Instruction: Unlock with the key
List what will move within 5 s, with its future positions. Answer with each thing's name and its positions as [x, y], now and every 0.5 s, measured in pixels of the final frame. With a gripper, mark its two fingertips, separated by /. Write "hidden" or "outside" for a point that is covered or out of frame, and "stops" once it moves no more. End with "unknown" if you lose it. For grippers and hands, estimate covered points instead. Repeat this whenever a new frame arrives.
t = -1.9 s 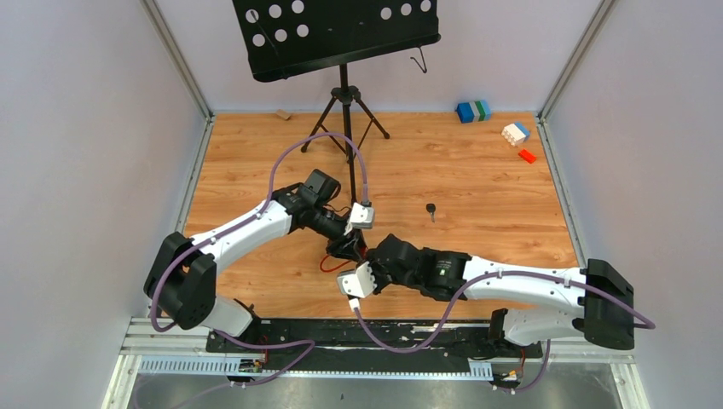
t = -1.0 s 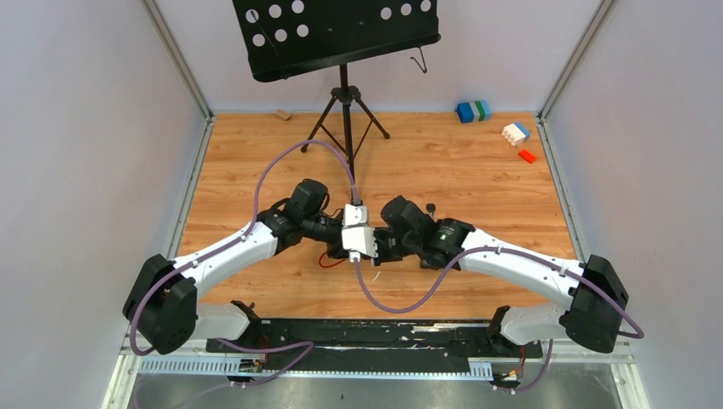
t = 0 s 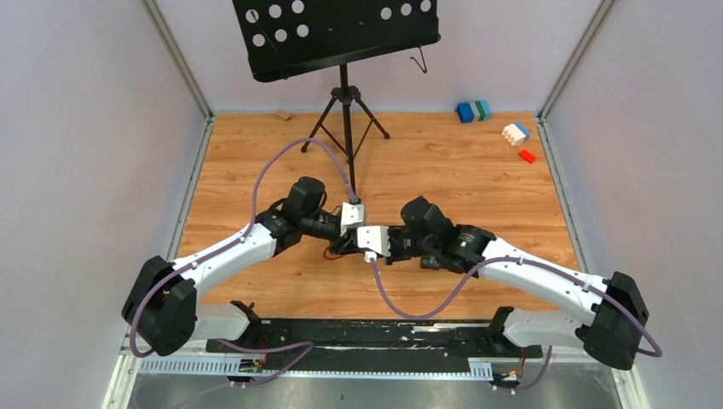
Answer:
robot's left gripper: [371, 241]/[371, 252] [372, 235]/[371, 255] [373, 234]/[371, 257] [377, 233]/[371, 257] [374, 247]/[370, 258] stops
robot's right gripper: [376, 245]/[376, 243] [376, 244]/[376, 242] [376, 244]/[376, 242] [375, 245]/[375, 243] [375, 246]/[375, 244] [373, 249]/[373, 247] [370, 253]/[369, 252] [379, 263]/[374, 247] [382, 254]/[380, 244] [377, 251]/[376, 247] [375, 250]/[374, 249]

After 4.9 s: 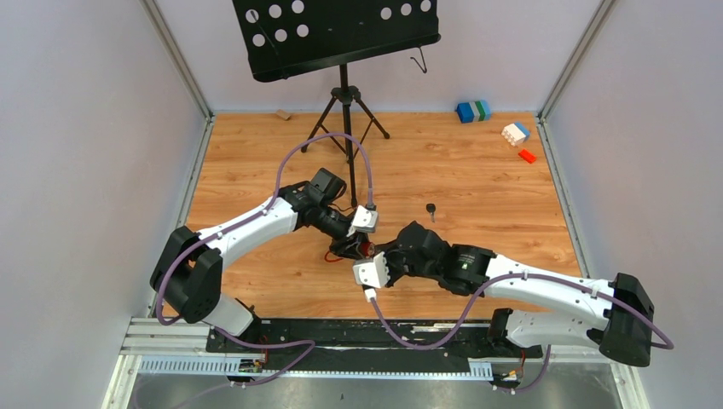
red cable lock: [349, 251] [346, 253] [343, 253] [342, 248] [345, 244] [351, 235] [354, 230] [358, 224] [363, 219] [367, 215] [372, 227]
robot's left gripper: [371, 251]/[367, 262] [366, 257]/[363, 267] [367, 252]/[364, 263] [368, 242]/[367, 254] [367, 233]/[367, 245] [368, 223]/[369, 236] [366, 221]/[368, 234] [368, 219]/[369, 232] [364, 215]/[367, 227] [364, 212]/[368, 243] [364, 209]/[364, 238]
robot's right gripper: [375, 250]/[375, 248] [370, 254]/[370, 252] [371, 250]/[371, 249] [373, 242]/[373, 241] [373, 236]/[373, 234] [377, 234]/[382, 219] [369, 226]/[376, 211] [363, 224]/[368, 218] [364, 221]/[365, 220] [375, 214]/[376, 212] [386, 225]/[387, 221]

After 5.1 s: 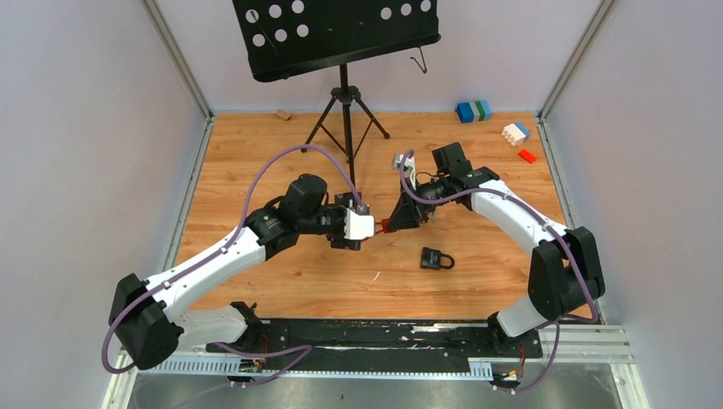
robot's left gripper: [366, 208]/[365, 237] [375, 222]/[372, 243] [377, 230]/[375, 239] [380, 226]/[379, 235] [379, 232]/[379, 232] [382, 235]/[382, 235] [386, 227]/[386, 227] [383, 225]/[383, 232] [383, 222]/[383, 231] [389, 222]/[388, 227] [390, 223]/[390, 223]

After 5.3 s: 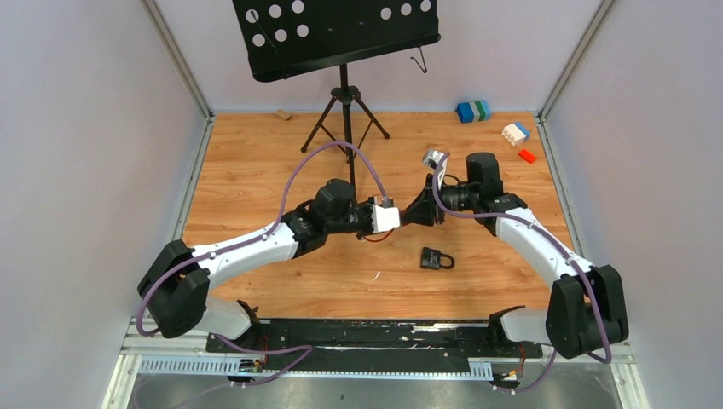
red cable lock: [384, 229] [387, 228] [389, 229] [384, 227] [379, 225] [378, 228] [378, 230] [382, 228] [386, 227] [386, 221] [400, 202]
robot's left gripper: [393, 221]/[393, 221] [394, 214]/[394, 214] [396, 223]/[396, 223] [389, 212]/[389, 212] [386, 216]/[386, 216] [385, 223]/[385, 223] [386, 224]/[386, 224] [393, 224]/[393, 224] [396, 221]/[396, 221] [380, 212]/[380, 212] [328, 171]/[343, 192]
robot's right gripper: [400, 217]/[401, 213] [401, 211]/[402, 207] [401, 214]/[402, 210] [399, 209]/[401, 205] [393, 224]/[395, 216] [390, 228]/[392, 217] [388, 227]/[389, 223] [393, 225]/[394, 220] [401, 220]/[403, 216] [404, 215]/[406, 210] [416, 196]/[420, 192]

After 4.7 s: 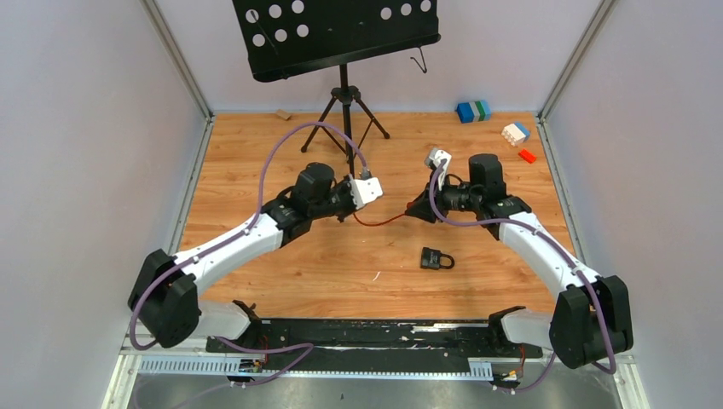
red cable lock: [385, 216] [411, 192] [446, 178] [454, 185] stops
robot's left gripper: [365, 197]/[366, 199] [323, 166]/[343, 191] [324, 170]/[345, 197] [328, 174]/[347, 202] [329, 181]/[347, 208] [333, 189]/[349, 216] stops
robot's right gripper: [407, 210]/[409, 205] [434, 186]/[437, 182] [470, 175]/[474, 174] [469, 192]/[475, 195] [465, 194]/[481, 199] [454, 198]/[477, 185] [430, 232]/[448, 212] [424, 216]/[442, 203] [425, 210]/[434, 204] [424, 214]/[434, 206] [423, 214]/[429, 210]

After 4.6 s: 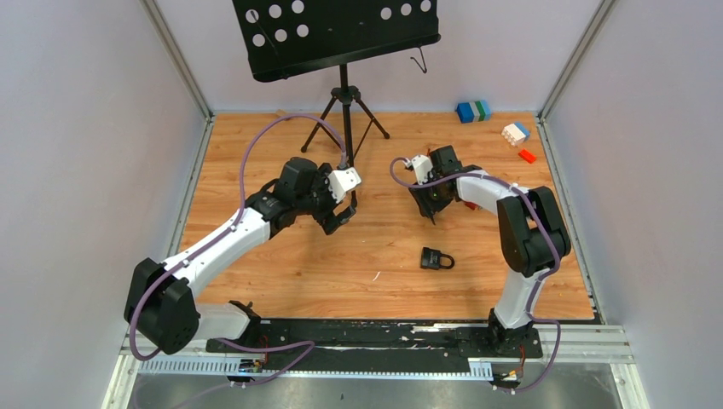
robot's left gripper: [333, 193]/[348, 220] [331, 192]/[347, 220] [309, 190]/[328, 216] [274, 190]/[299, 206] [317, 203]/[330, 213] [352, 210]/[359, 215] [361, 217]/[367, 220] [361, 219]/[366, 221] [359, 218]/[364, 221] [365, 223]/[369, 226] [368, 227]/[371, 228]
robot's right gripper: [424, 214]/[433, 207] [421, 216]/[427, 211] [385, 237]/[388, 230] [369, 248]/[370, 241] [364, 233]/[365, 224] stops

